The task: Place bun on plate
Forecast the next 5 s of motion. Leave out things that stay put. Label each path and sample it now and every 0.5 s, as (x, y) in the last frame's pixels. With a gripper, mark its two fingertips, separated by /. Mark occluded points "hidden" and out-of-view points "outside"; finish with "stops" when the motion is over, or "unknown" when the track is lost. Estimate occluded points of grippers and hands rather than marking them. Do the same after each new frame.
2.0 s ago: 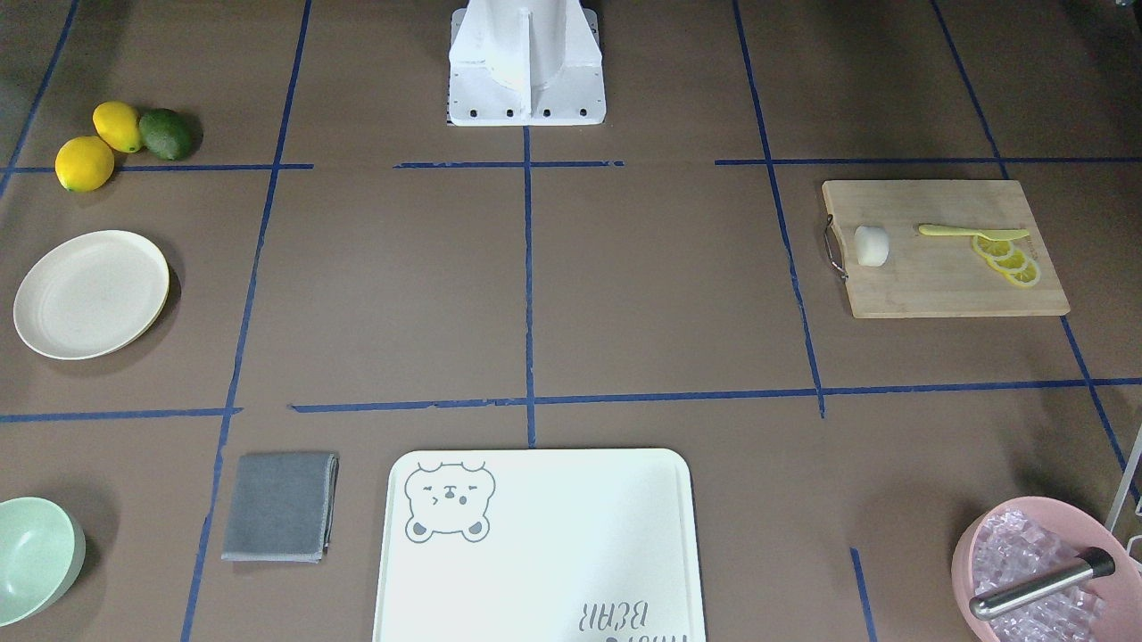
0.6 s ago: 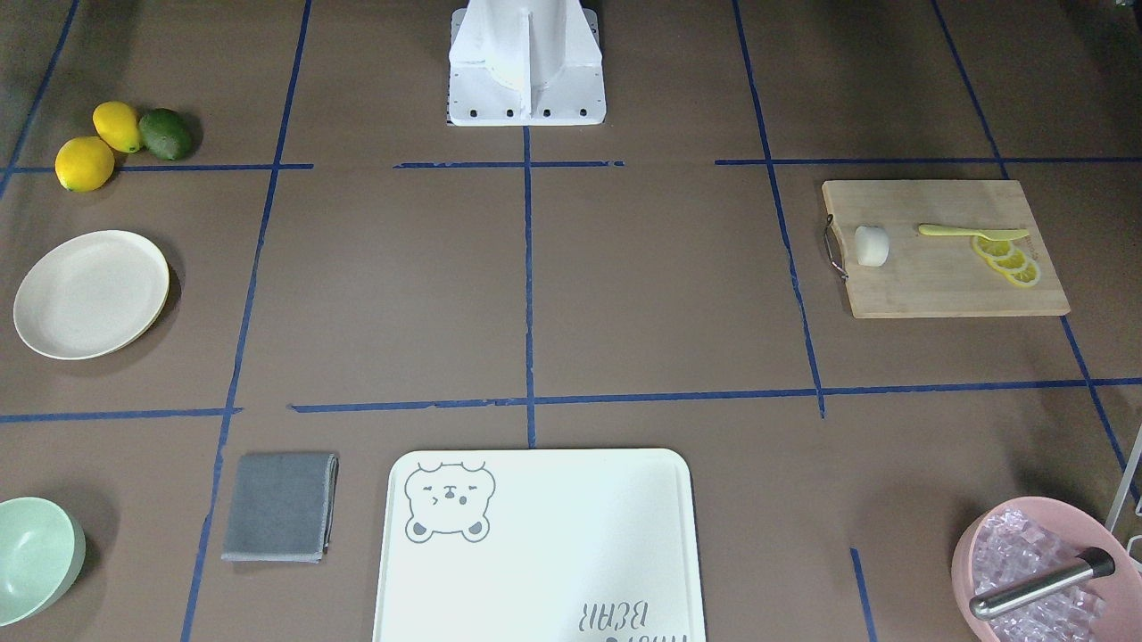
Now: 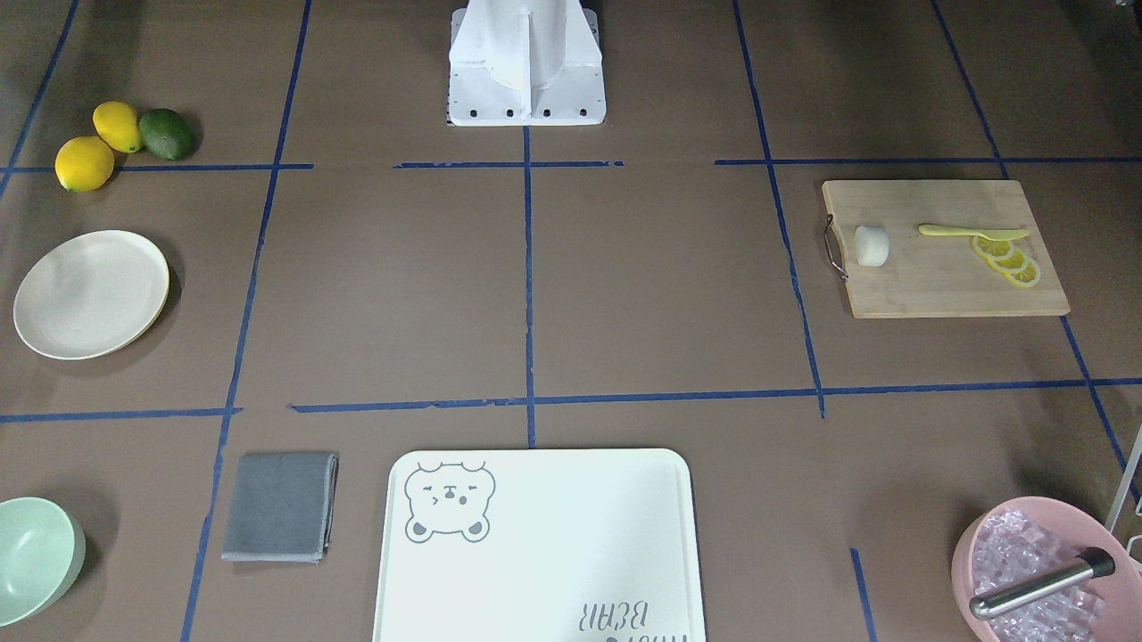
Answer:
round white plate: (91, 294) (91, 294) (91, 294) (91, 294) (90, 294) (108, 294) (188, 300) (267, 307) (359, 310) (511, 299) (525, 295)
robot's right gripper: outside (28, 288)/outside (52, 289)/outside (53, 290)/outside (52, 291)/(10, 292) (39, 292)/(32, 293) (15, 281)/(11, 282) (73, 298)/(70, 299) (300, 304)/(298, 305) (450, 288)/(447, 288) (466, 283)/(463, 283)

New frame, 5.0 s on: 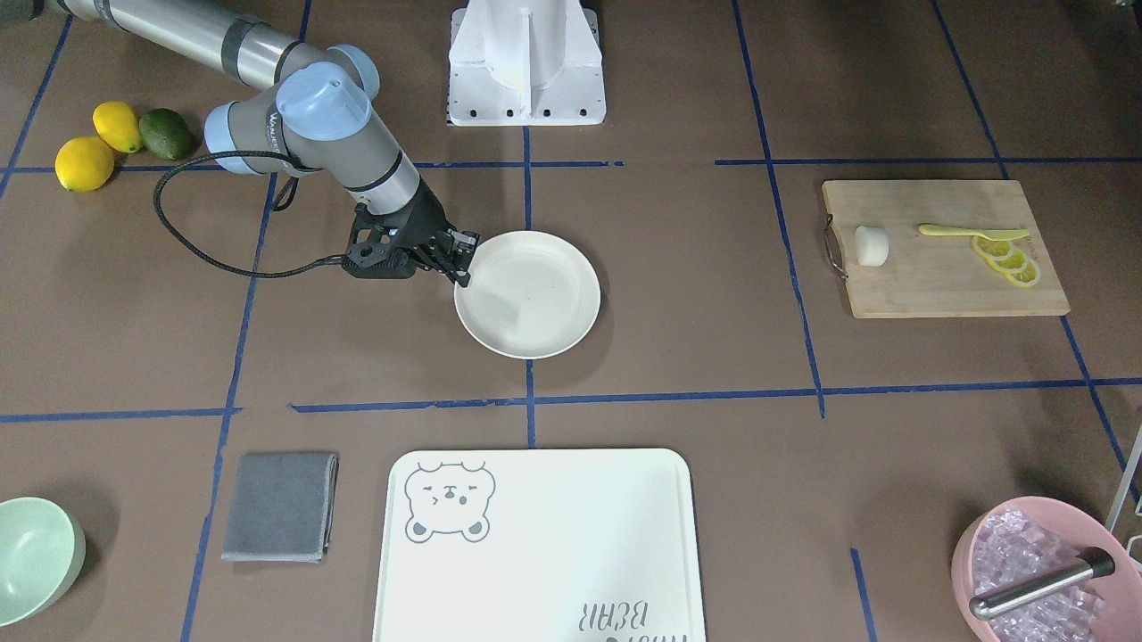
robot's left gripper: outside outside outside (1137, 237)/(1068, 233) (1012, 246)/(949, 244) (932, 244)/(874, 245) (903, 241)/(848, 243) (899, 245)/(849, 247) (889, 248)/(855, 249) (885, 248)/(859, 249) (882, 246)/(869, 247)
robot's right gripper: (466, 282)/(464, 282) (473, 280)/(457, 280) (476, 279)/(423, 278) (408, 287)/(343, 284) (298, 301)/(222, 304) (183, 310)/(101, 318) (108, 308)/(23, 319) (54, 303)/outside (27, 298)/outside outside outside

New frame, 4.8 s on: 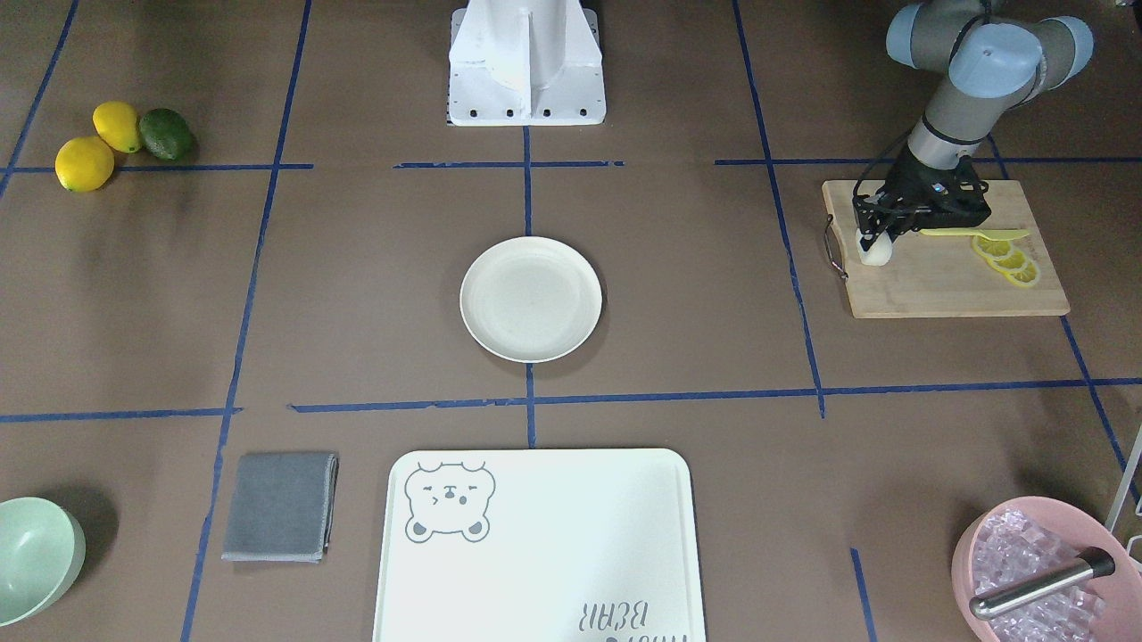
small white bun: (876, 246) (876, 240) (814, 242) (719, 252) (614, 265) (535, 277) (531, 288) stops
robot's left gripper: (883, 248)/(864, 249) (878, 242)/(866, 242) (831, 241)/(817, 242) (701, 243)/(687, 245) (583, 255)/(568, 258) (538, 272)/(524, 274) (537, 282)/(523, 284) (540, 293)/(520, 296) (559, 285)/(500, 292) (610, 259)/(544, 266) (782, 249)/(710, 250)

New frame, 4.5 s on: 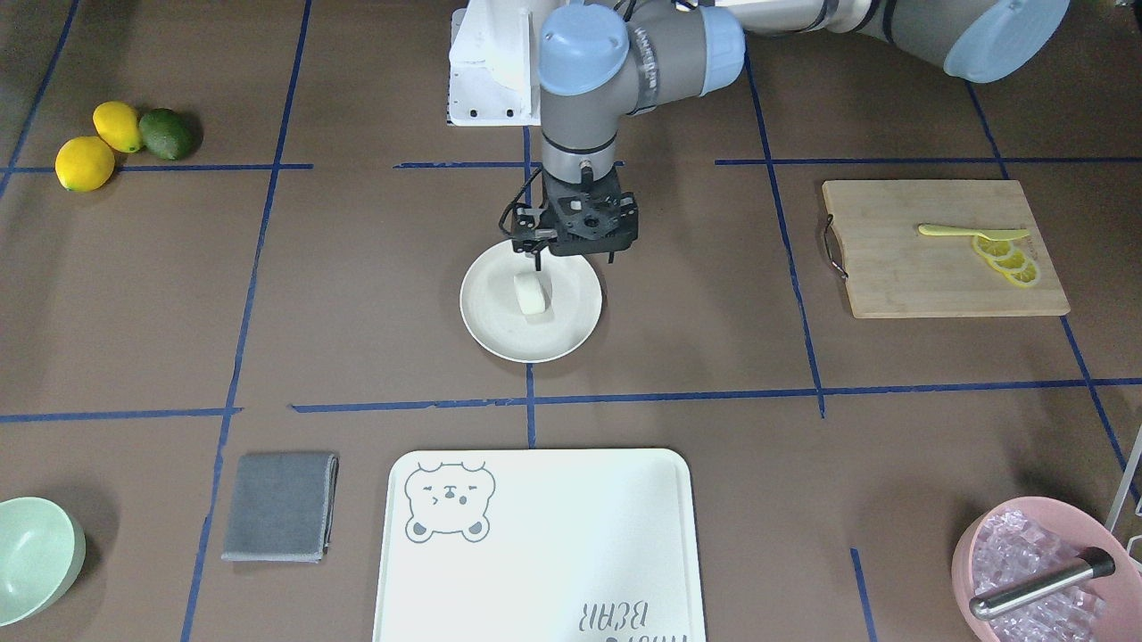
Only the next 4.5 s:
robot's left gripper: (604, 261)/(539, 267) (775, 248)/(703, 250) (967, 266)/(888, 263) outside/(1066, 264) outside outside stops

